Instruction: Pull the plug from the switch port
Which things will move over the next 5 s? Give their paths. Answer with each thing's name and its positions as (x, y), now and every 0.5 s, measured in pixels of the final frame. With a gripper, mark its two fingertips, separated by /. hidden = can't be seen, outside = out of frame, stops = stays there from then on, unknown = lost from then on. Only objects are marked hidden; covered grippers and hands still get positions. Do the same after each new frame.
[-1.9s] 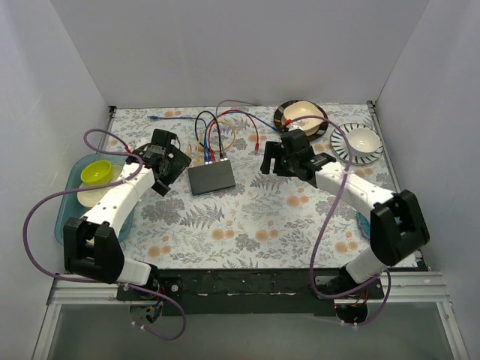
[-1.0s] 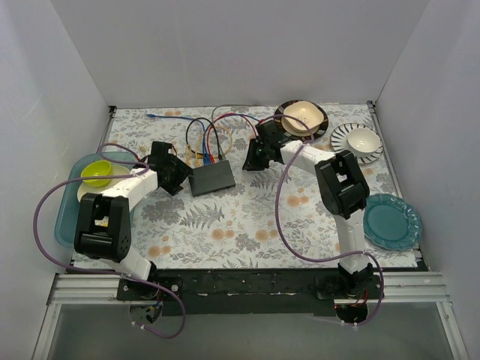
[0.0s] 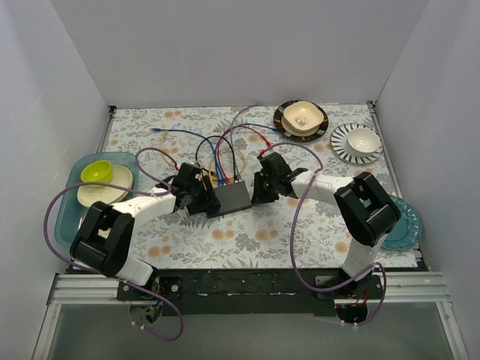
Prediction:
black network switch: (227, 199) (226, 202) (226, 202) (233, 206) (240, 197) (239, 185) (239, 185) (241, 191) (236, 191) (220, 196) (210, 199)
long yellow network cable: (180, 157) (179, 161) (179, 161) (185, 167) (203, 158) (211, 143) (211, 143) (216, 145) (217, 145) (232, 143) (241, 142)
looped yellow network cable: (227, 163) (225, 166) (225, 166) (234, 170) (253, 163) (257, 156) (257, 156) (259, 168) (256, 170) (253, 189) (251, 201)
blue network cable: (199, 142) (197, 145) (197, 146) (205, 149) (220, 144) (233, 130) (233, 130) (242, 135) (243, 135) (258, 155) (269, 168)
blue network cable: (235, 140) (235, 143) (235, 143) (243, 147) (263, 146) (276, 143) (276, 144) (283, 152) (280, 155) (277, 193) (275, 218)
red network cable: (235, 142) (233, 146) (233, 146) (245, 150) (266, 145) (275, 147) (276, 147) (285, 157) (283, 157) (275, 193) (270, 217)
black network cable: (217, 150) (215, 154) (215, 154) (224, 159) (243, 151) (248, 143) (248, 143) (253, 148) (252, 149) (258, 172) (262, 187)
grey network cable: (236, 133) (236, 136) (236, 136) (247, 143) (263, 145) (279, 137) (279, 137) (278, 141) (274, 142) (279, 171) (283, 191)
robot's left gripper: (206, 210)/(220, 203) (202, 194)/(217, 186) (209, 229)/(212, 228) (219, 232)/(221, 231) (222, 213)/(225, 211) (200, 192)/(202, 190) (217, 215)/(220, 212) (231, 209)/(234, 206) (229, 211)/(234, 207) (202, 212)/(207, 208) (188, 176)/(195, 169)
robot's right gripper: (251, 202)/(254, 202) (239, 168)/(243, 168) (233, 177)/(234, 177) (244, 189)/(244, 189) (240, 217)/(240, 217) (257, 179)/(257, 179) (255, 164)/(255, 164) (256, 179)/(256, 179) (245, 180)/(245, 180) (229, 188)/(229, 188) (224, 194)/(232, 193)

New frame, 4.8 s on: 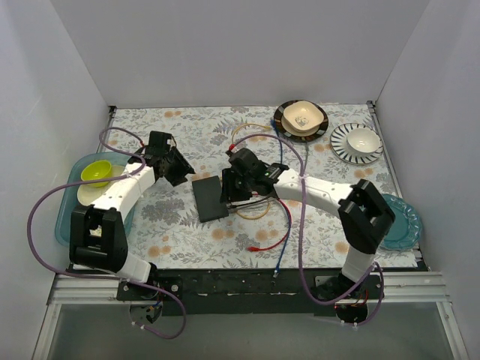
black network switch: (210, 199) (210, 199) (210, 199) (212, 198) (214, 190) (218, 176) (229, 162) (233, 157) (237, 161) (238, 166) (238, 167)
long yellow network cable: (241, 142) (243, 144) (245, 147) (247, 150) (255, 160) (265, 173) (273, 175) (277, 173) (267, 210) (245, 232) (237, 235)
looped yellow network cable: (251, 201) (251, 201) (251, 201) (252, 204) (247, 209) (235, 208) (235, 197) (238, 193) (235, 197) (227, 201) (224, 201)
blue network cable: (269, 168) (269, 168) (269, 168) (270, 170) (274, 182) (275, 197) (278, 201) (281, 201) (276, 211) (261, 228) (255, 233)
blue network cable: (275, 218) (275, 218) (275, 218) (277, 221) (268, 231) (254, 237) (250, 231) (249, 229) (235, 236) (208, 241) (199, 241)
red network cable: (270, 217) (270, 217) (270, 217) (274, 220) (265, 230) (252, 236) (245, 224) (243, 218) (231, 224) (212, 226) (205, 225)
black network cable: (262, 187) (262, 187) (262, 187) (265, 190) (264, 198) (257, 204) (259, 200) (262, 197) (260, 206) (245, 217) (239, 220)
grey network cable: (283, 191) (283, 191) (283, 191) (284, 194) (277, 207) (266, 218) (266, 216) (269, 214) (264, 222) (244, 237) (235, 243)
robot's left gripper: (186, 180)/(193, 173) (199, 199)/(202, 196) (209, 227)/(211, 226) (218, 234)/(219, 233) (214, 216)/(215, 215) (203, 198)/(204, 197) (205, 163)/(206, 162) (204, 169)/(205, 167) (225, 193)/(226, 192) (199, 182)/(200, 181) (194, 181)/(195, 180)
robot's right gripper: (221, 200)/(229, 199) (229, 163)/(231, 163) (215, 173)/(216, 173) (212, 177)/(213, 177) (227, 172)/(228, 172) (238, 171)/(239, 171) (253, 167)/(256, 168) (272, 178)/(273, 178) (259, 202)/(260, 202) (234, 216)/(234, 216) (263, 180)/(264, 180)

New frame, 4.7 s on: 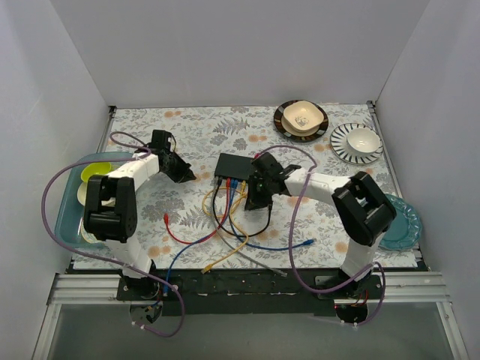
robot's left gripper: (194, 179)/(195, 177) (196, 185)/(197, 184) (201, 189)/(202, 187) (201, 194)/(203, 191) (203, 205)/(205, 202) (175, 186)/(188, 174) (185, 180)/(203, 161) (200, 163)/(218, 148) (212, 159)/(230, 149) (221, 162)/(229, 158) (226, 163)/(233, 159)
robot's right gripper: (246, 207)/(248, 208) (263, 188)/(264, 189) (260, 177)/(261, 177) (267, 178)/(268, 179) (253, 158)/(255, 158) (260, 143)/(276, 145) (282, 191)/(307, 189) (280, 188)/(305, 187) (258, 187)/(280, 184) (250, 177)/(259, 180) (246, 178)/(252, 182)

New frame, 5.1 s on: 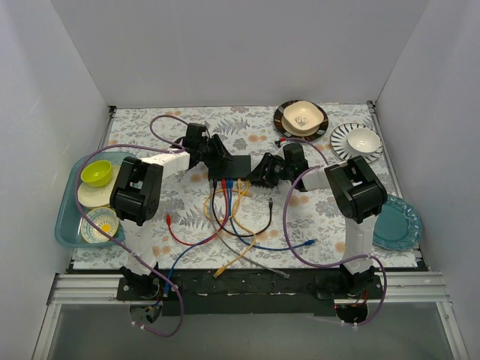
long yellow network cable: (244, 233) (244, 233) (244, 233) (244, 233) (244, 233) (246, 235) (250, 240) (255, 245) (267, 246) (277, 244) (275, 243)
robot's left gripper: (226, 163)/(233, 159) (227, 164)/(234, 160) (227, 165)/(233, 159) (227, 165)/(233, 160) (226, 166)/(233, 161) (234, 180)/(240, 174) (238, 183)/(243, 177) (239, 182)/(245, 175) (235, 178)/(241, 172) (224, 163)/(231, 156) (221, 162)/(227, 155)
robot's right gripper: (247, 177)/(252, 181) (248, 175)/(252, 179) (246, 180)/(250, 183) (244, 178)/(247, 182) (246, 180)/(247, 180) (247, 182)/(247, 182) (250, 187)/(250, 187) (252, 196)/(252, 196) (270, 199)/(275, 200) (251, 172)/(260, 174) (240, 181)/(246, 185)

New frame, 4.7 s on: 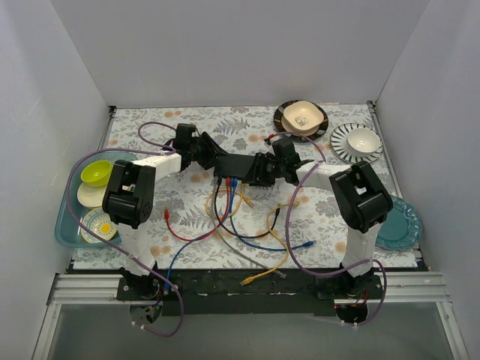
black network switch: (235, 166) (235, 164) (235, 162) (234, 160) (233, 160) (236, 159) (234, 156) (231, 155) stops
looped yellow network cable: (227, 202) (228, 200) (229, 199) (230, 197) (229, 195) (229, 197) (243, 206) (251, 206) stops
blue network cable: (199, 238) (201, 235) (202, 233) (202, 231) (201, 229) (200, 227) (200, 220) (200, 215) stops
red network cable: (205, 223) (207, 221) (209, 218) (211, 217) (210, 216) (209, 214) (206, 209) (205, 206) stops
black network cable: (241, 222) (243, 219) (245, 216) (247, 213) (247, 211) (247, 210) (245, 205) (245, 202) stops
grey network cable: (233, 242) (234, 241) (235, 240) (236, 238) (235, 238) (235, 236) (233, 233) stops
robot's left gripper: (221, 161)/(228, 154) (221, 162)/(227, 155) (221, 162)/(227, 155) (222, 163)/(228, 156) (236, 170)/(241, 163) (243, 174)/(248, 168) (239, 169)/(244, 162) (229, 154)/(235, 145) (218, 148)/(223, 140) (216, 153)/(221, 145) (216, 154)/(222, 146)
robot's right gripper: (243, 180)/(250, 182) (240, 179)/(245, 183) (244, 174)/(247, 178) (245, 173)/(245, 174) (245, 175)/(245, 175) (247, 177)/(247, 177) (256, 192)/(256, 192) (265, 167)/(277, 172) (239, 172)/(246, 176) (232, 165)/(238, 170) (231, 164)/(235, 168)

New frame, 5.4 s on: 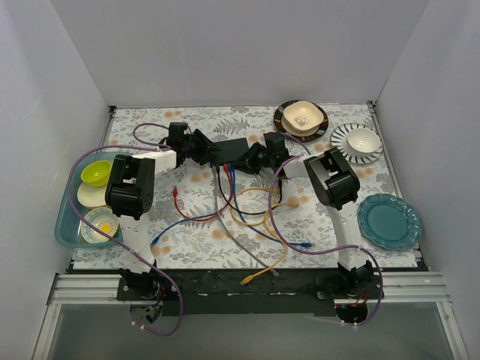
black network switch: (229, 151) (230, 155) (233, 166) (233, 168) (234, 169) (234, 169) (233, 169) (231, 168) (230, 167) (232, 171) (235, 178)
long yellow network cable: (275, 243) (275, 243) (275, 243) (278, 245) (284, 250) stops
looped yellow network cable: (253, 205) (253, 205) (256, 211) (261, 215) (270, 222) stops
blue network cable: (255, 224) (256, 224) (264, 234) (272, 240) (287, 253) stops
blue network cable: (202, 213) (203, 214) (205, 224) (206, 226) (206, 226) (206, 227) (205, 227) (205, 227) (204, 227) (207, 231) (211, 238)
red network cable: (209, 203) (209, 206) (212, 218) (213, 221) (213, 221) (213, 221) (213, 221) (213, 221) (213, 220) (214, 225) (218, 232)
black network cable: (247, 199) (246, 202) (253, 211) (254, 213) (256, 216) (257, 216) (257, 216) (257, 216) (257, 215) (259, 219) (262, 226)
grey network cable: (233, 230) (234, 234) (241, 249) (243, 250) (243, 250) (243, 250) (243, 250) (243, 250) (242, 249) (247, 254) (254, 263)
robot's left gripper: (215, 157)/(221, 150) (223, 163)/(228, 156) (233, 171)/(237, 164) (232, 175)/(236, 168) (233, 173)/(237, 166) (230, 171)/(235, 164) (222, 168)/(227, 160) (220, 168)/(225, 160) (219, 168)/(224, 161) (226, 174)/(230, 167) (228, 179)/(232, 172)
robot's right gripper: (232, 164)/(233, 166) (235, 170)/(235, 170) (238, 181)/(238, 181) (240, 192)/(240, 192) (263, 201)/(263, 201) (241, 167)/(248, 169) (235, 186)/(241, 189) (231, 181)/(234, 184) (231, 182)/(231, 182) (236, 190)/(236, 190) (239, 195)/(239, 195)

